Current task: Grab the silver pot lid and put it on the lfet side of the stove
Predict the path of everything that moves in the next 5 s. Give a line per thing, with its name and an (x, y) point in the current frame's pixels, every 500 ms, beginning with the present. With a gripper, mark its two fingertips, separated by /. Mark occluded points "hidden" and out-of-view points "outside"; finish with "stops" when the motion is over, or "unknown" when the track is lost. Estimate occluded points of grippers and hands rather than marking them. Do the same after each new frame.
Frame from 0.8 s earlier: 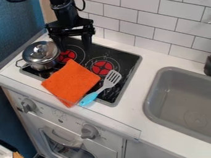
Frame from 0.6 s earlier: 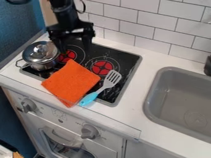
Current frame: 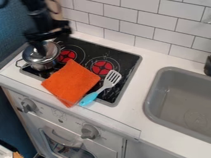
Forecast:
silver pot lid: (41, 52) (41, 52) (41, 52) (41, 53) (41, 53) (44, 46) (73, 37) (116, 40) (131, 53) (129, 57) (129, 60)
black robot gripper: (44, 56)/(65, 46) (29, 52)/(49, 43) (28, 53)/(47, 46) (35, 53)/(46, 49) (37, 52)/(45, 49) (40, 45)/(48, 43) (68, 36)/(76, 34) (111, 39)/(119, 37) (127, 52)/(134, 51) (125, 56)/(133, 56) (125, 58)/(139, 58)

